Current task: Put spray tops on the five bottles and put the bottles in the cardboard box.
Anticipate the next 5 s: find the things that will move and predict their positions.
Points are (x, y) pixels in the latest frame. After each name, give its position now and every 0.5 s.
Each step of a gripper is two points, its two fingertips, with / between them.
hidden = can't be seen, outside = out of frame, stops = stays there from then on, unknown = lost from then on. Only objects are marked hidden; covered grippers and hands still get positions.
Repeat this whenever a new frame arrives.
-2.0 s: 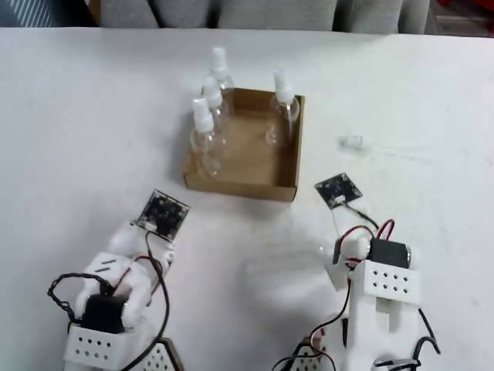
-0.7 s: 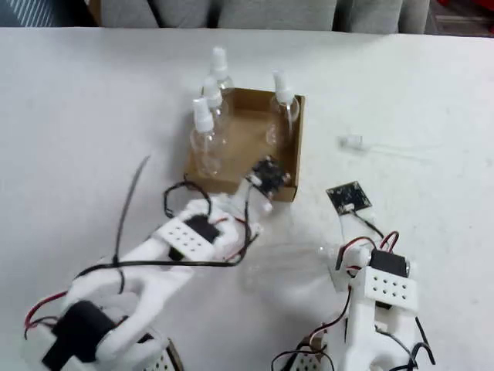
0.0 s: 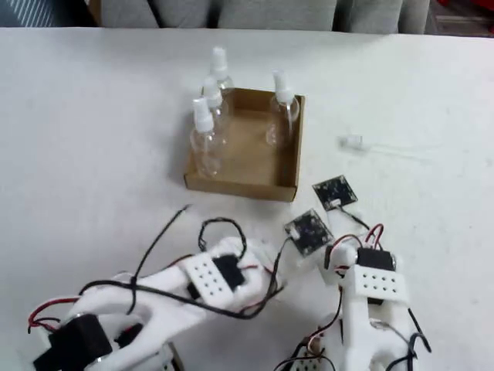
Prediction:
clear plastic bottle: (290, 267) (293, 274) (291, 274) (289, 274) (286, 274) (286, 274) (296, 273) (401, 274) (443, 278) (453, 275) (457, 276)
left gripper: (275, 267)/(278, 273) (270, 266)/(274, 272) (254, 246)/(260, 250) (238, 226)/(245, 229) (222, 206)/(231, 207) stops
right gripper: (330, 259)/(338, 257) (326, 243)/(335, 240) (309, 242)/(326, 240) (293, 242)/(316, 239) (276, 242)/(307, 238) (274, 251)/(310, 246) (279, 247)/(313, 243) (386, 240)/(419, 247) (427, 246)/(461, 256) (437, 247)/(472, 256) (440, 251)/(476, 258)

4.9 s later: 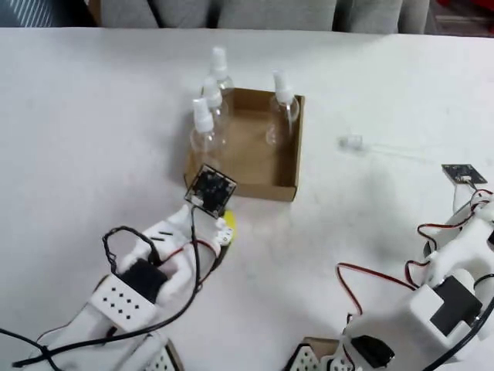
left gripper: (222, 208)/(231, 210) (222, 208)/(231, 210) (222, 208)/(231, 210) (224, 208)/(233, 210) (297, 194)/(305, 198) (327, 203)/(334, 208) (288, 243)/(295, 248) (251, 252)/(259, 257) (224, 236)/(233, 241) (226, 244)/(234, 249) (226, 245)/(233, 250)
right gripper: (440, 251)/(475, 258) (440, 251)/(480, 260) (435, 251)/(488, 261) (428, 244)/(486, 257) (443, 248)/(492, 262) (449, 245)/(492, 259) (448, 212)/(491, 225) (412, 163)/(449, 164) (365, 152)/(385, 136) (354, 153)/(361, 132) (355, 146)/(366, 135)

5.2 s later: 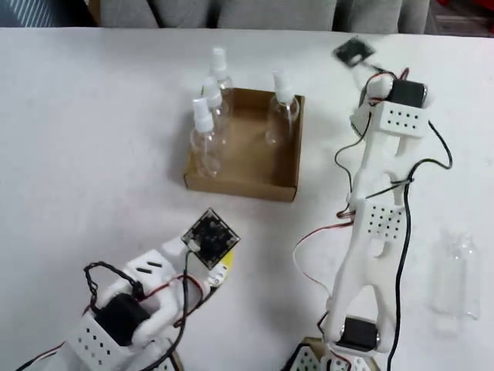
left gripper: (225, 245)/(232, 250) (225, 245)/(232, 251) (225, 246)/(232, 252) (228, 242)/(236, 247) (242, 224)/(250, 228) (276, 218)/(292, 230) (290, 220)/(314, 227) (302, 222)/(330, 225) (307, 224)/(323, 226) (304, 233)/(316, 236) (303, 235)/(314, 239)
right gripper: (356, 144)/(368, 137) (354, 146)/(368, 146) (323, 190)/(338, 189) (318, 224)/(336, 223) (385, 220)/(413, 226) (466, 263)/(492, 277) (467, 263)/(492, 278) (469, 263)/(492, 278) (469, 263)/(492, 278) (459, 257)/(491, 272) (446, 252)/(487, 264)

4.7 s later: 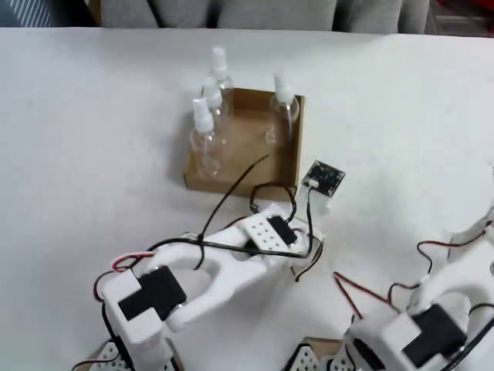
clear plastic bottle: (457, 276) (457, 276) (459, 275) (452, 275) (440, 277) hidden (320, 175) (285, 189) (249, 204) (241, 208) (240, 210)
white spray top with tube: hidden hidden hidden hidden hidden (223, 147) (148, 84) (183, 85) (218, 86) (230, 94) (233, 108)
left gripper: (303, 235)/(314, 239) (303, 235)/(314, 239) (303, 235)/(314, 239) (301, 234)/(313, 239) (282, 208)/(297, 215) (212, 130)/(238, 134) (129, 50)/(169, 50) (164, 48)/(206, 51) (200, 45)/(242, 52) (215, 56)/(254, 62) (220, 75)/(256, 80)
right gripper: (450, 254)/(489, 267) (443, 250)/(486, 263) (445, 248)/(482, 261) (440, 244)/(473, 256) (418, 219)/(454, 228) (366, 176)/(409, 178) (292, 153)/(339, 149) (257, 173)/(299, 161) (222, 194)/(259, 172) (212, 204)/(247, 177) (211, 210)/(245, 179)

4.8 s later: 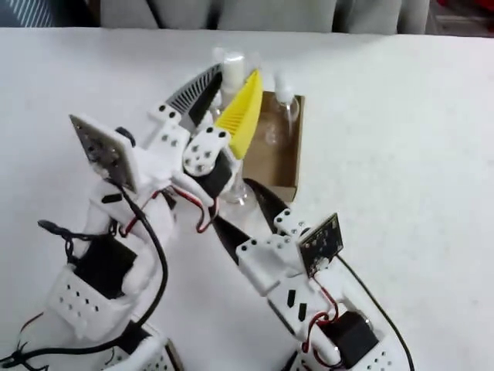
clear plastic bottle: (240, 209) (241, 210) (241, 210) (242, 210) (255, 199) (268, 188) (285, 173) (310, 143) (295, 133) (286, 126) (280, 128)
white spray top with tube: (234, 99) (233, 121) (231, 142) (230, 164) (248, 157) (266, 151) (289, 139) (316, 111) (300, 101) (290, 94) (283, 97)
clear bottle with white spray top: (283, 113) (283, 113) (283, 113) (283, 113) (283, 113) (283, 113) (283, 113) (283, 113) (283, 113) (283, 111) (283, 102)
left gripper: (221, 64)/(257, 70) (219, 90)/(254, 96) (218, 116)/(251, 123) (217, 142)/(248, 149) (201, 150)/(233, 157) (184, 157)/(218, 165) (162, 167)/(191, 174) (119, 183)/(126, 183) (104, 186)/(110, 186) stops
right gripper: (210, 209)/(245, 179) (212, 212)/(245, 180) (214, 214)/(246, 181) (216, 217)/(247, 182) (229, 199)/(265, 172) (243, 180)/(282, 162) (260, 158)/(303, 148) (283, 123)/(328, 119) (273, 110)/(311, 106) (265, 104)/(301, 100) (260, 108)/(295, 104)

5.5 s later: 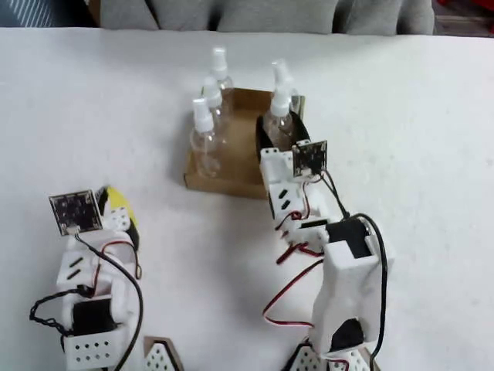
white spray top with tube: (281, 104) (284, 105) (289, 109) (290, 113) stops
left gripper: (103, 186)/(110, 186) (103, 186)/(110, 186) (103, 186)/(110, 186) (103, 187)/(110, 187) (103, 188)/(110, 188) (104, 189)/(110, 189) (104, 190)/(111, 190) (108, 195)/(114, 195) (121, 213)/(129, 213) (121, 237)/(129, 238) (116, 247)/(123, 249)
right gripper: (259, 116)/(292, 111) (262, 117)/(295, 111) (267, 119)/(302, 114) (267, 121)/(309, 118) (264, 123)/(320, 122) (268, 127)/(335, 129) (299, 137)/(366, 147) (325, 151)/(385, 165) (336, 179)/(352, 183) (337, 207)/(343, 209) (330, 242)/(337, 244)

